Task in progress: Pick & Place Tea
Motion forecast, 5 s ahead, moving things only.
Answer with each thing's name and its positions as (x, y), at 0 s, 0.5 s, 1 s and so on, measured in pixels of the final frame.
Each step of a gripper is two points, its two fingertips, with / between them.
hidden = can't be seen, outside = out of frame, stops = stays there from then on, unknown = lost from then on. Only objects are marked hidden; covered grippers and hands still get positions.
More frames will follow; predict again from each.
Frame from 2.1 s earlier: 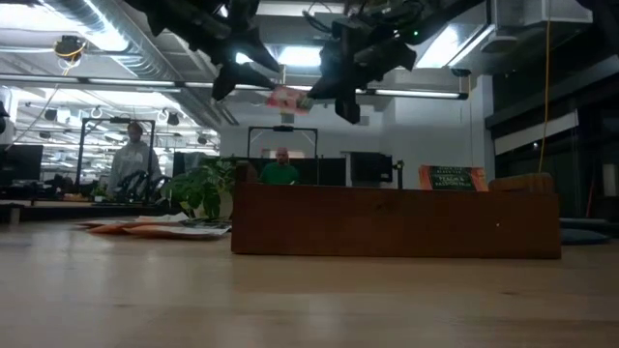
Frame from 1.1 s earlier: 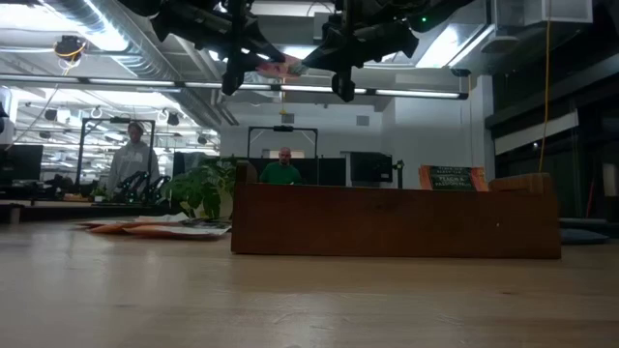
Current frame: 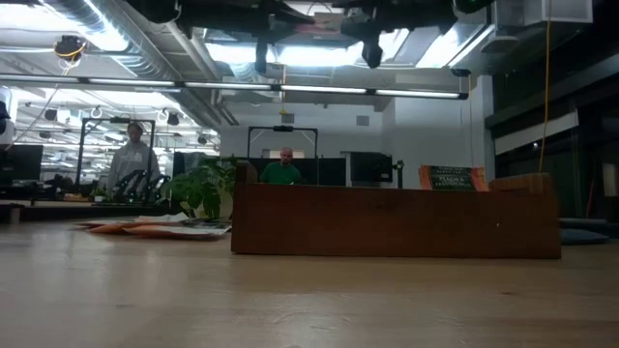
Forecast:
pink peach tea packet: (329, 23) (331, 24) (333, 26) (335, 27) (408, 37) (469, 58) (475, 124) (465, 161) (461, 196) (460, 204) (460, 204)
robot's left gripper: (314, 24)/(314, 23) (313, 10)/(313, 9) (313, 10)/(314, 6) (307, 11)/(306, 4) (299, 46)/(300, 41) (292, 33)/(293, 29) (284, 7)/(284, 2) outside outside (268, 4)/outside (296, 83)/(298, 80)
robot's right gripper: (334, 5)/(332, 26) (334, 6)/(333, 17) (333, 8)/(333, 9) (358, 28)/(358, 28) (428, 26)/(428, 27) (495, 40)/(494, 41) (488, 110)/(488, 110) (477, 143)/(476, 143) (477, 148)/(472, 152) (428, 55)/(423, 63) (368, 53)/(370, 59)

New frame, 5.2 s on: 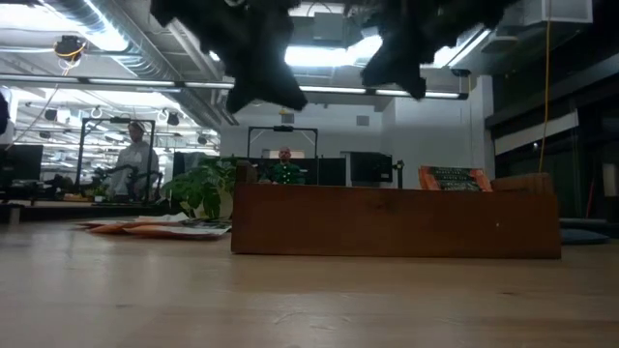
robot's left gripper: (303, 112)/(305, 110) (275, 149)/(277, 148) (261, 177)/(264, 175) (254, 227)/(254, 227) (251, 237)/(251, 237) (251, 237)/(251, 237) (258, 235)/(259, 235) (263, 233)/(264, 233) (255, 230)/(256, 230) (251, 169)/(252, 169) (244, 116)/(244, 116)
robot's right gripper: (361, 81)/(363, 89) (348, 130)/(351, 138) (318, 161)/(321, 168) (323, 177)/(327, 184) (325, 193)/(329, 200) (314, 199)/(321, 212) (308, 207)/(320, 222) (295, 221)/(305, 236) (307, 228)/(308, 230) (305, 199)/(305, 199) (304, 135)/(304, 135)

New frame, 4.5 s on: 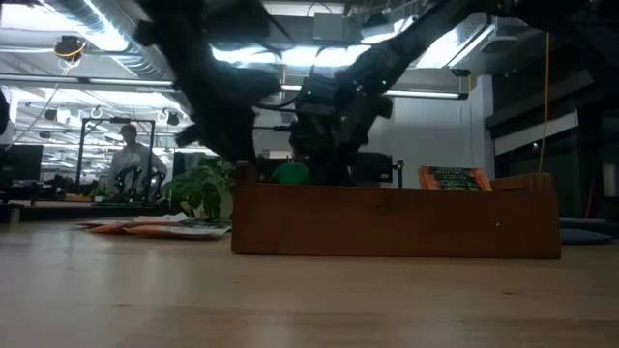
purple blackcurrant tea packet: hidden (297, 146) (264, 87) (256, 64) (259, 52) (251, 28) (247, 20) (269, 26) hidden hidden hidden
robot's left gripper: (251, 169)/(252, 169) (244, 116)/(244, 116) (258, 89)/(262, 76) (245, 75)/(247, 56) (227, 54)/(227, 33) (232, 46)/(231, 25) (235, 39)/(234, 28) (235, 33)/(235, 31) outside outside outside
robot's right gripper: (305, 199)/(305, 199) (304, 135)/(304, 135) (281, 63)/(281, 63) (288, 59)/(288, 59) (274, 42)/(275, 42) (263, 22)/(263, 23) (256, 14)/(256, 14) (284, 21)/(286, 30) outside outside outside

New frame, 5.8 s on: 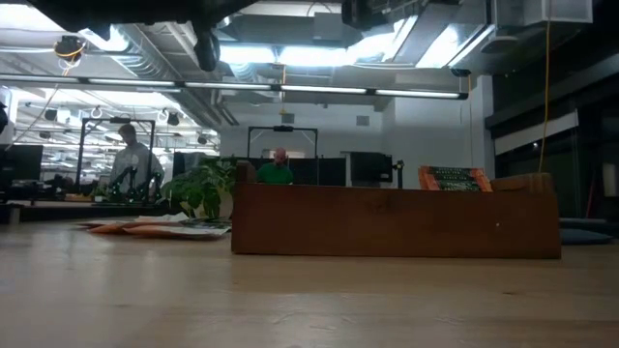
pink peach tea packet: (460, 204) (460, 204) (460, 204) (460, 204) (460, 204) (457, 204) (448, 204) (440, 204) stops
purple blackcurrant tea packet: hidden (325, 9) (369, 31) (389, 89) (392, 135) (388, 167) (373, 178) (357, 189) (353, 203) stops
wooden tea box: (396, 217) (396, 217) (396, 217) (396, 217) (396, 217) (391, 216) (380, 216) (369, 216) stops
robot's left gripper: outside (244, 63)/(245, 51) (236, 80)/(237, 68) (226, 96)/(227, 85) (222, 102)/(223, 91) (222, 104)/(224, 94) (224, 106)/(226, 96) (224, 106)/(226, 96) (224, 107)/(226, 97) (165, 146)/(167, 138) (114, 181)/(114, 176)
robot's right gripper: outside outside (394, 17)/(393, 17) (406, 70)/(406, 70) (406, 113)/(406, 113) (409, 149)/(408, 149) (387, 156)/(387, 157) (357, 153)/(356, 158) (353, 135)/(352, 145) (322, 53)/(320, 64) (263, 79)/(266, 90)

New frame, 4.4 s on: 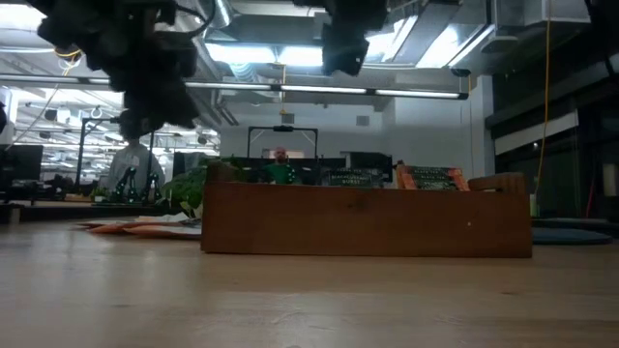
white and orange tea packet: (133, 226) (133, 226) (133, 226) (145, 225) (169, 223) (191, 222) (202, 222) (214, 222) (221, 222) (226, 222) (245, 221)
robot's left gripper: (188, 132)/(191, 123) (112, 174)/(111, 170) (109, 214)/(111, 211) (114, 241)/(118, 238) (144, 236)/(148, 234) (168, 237)/(169, 237) (183, 237)/(183, 237) (196, 228)/(196, 228) (199, 226)/(199, 226) (201, 227)/(201, 227) (211, 235)/(211, 234)
robot's right gripper: (328, 61)/(326, 71) (279, 78)/(281, 88) (259, 105)/(265, 116) (250, 123)/(256, 134) (267, 143)/(274, 153) (272, 148)/(279, 157) (284, 154)/(291, 163) (258, 168)/(277, 191) (242, 194)/(260, 216) (241, 205)/(258, 226) (240, 205)/(256, 224)

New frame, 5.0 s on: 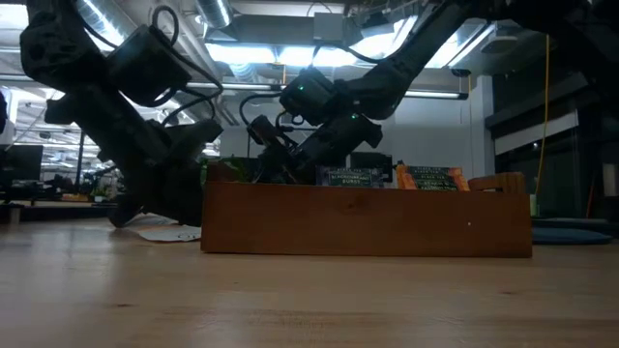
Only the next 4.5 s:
white and orange tea packet: (245, 221) (245, 220) (248, 201) (253, 158) (252, 125) (239, 103) (229, 83) (231, 85) (231, 92) (238, 84)
robot's left gripper: (211, 235)/(211, 234) (207, 238)/(208, 238) (206, 213)/(207, 212) (221, 124)/(224, 114) (222, 121)/(228, 99) (227, 94)/(227, 67) (227, 88)/(226, 67) (229, 81)/(229, 81) (228, 81)/(228, 81) (234, 59)/(234, 59)
robot's right gripper: (240, 205)/(256, 224) (247, 212)/(248, 213) (248, 195)/(249, 196) (265, 145)/(265, 146) (264, 116)/(264, 116) (253, 96)/(253, 97) (247, 81)/(247, 81) (247, 78)/(247, 82) (255, 75)/(256, 80) (343, 61)/(344, 65)

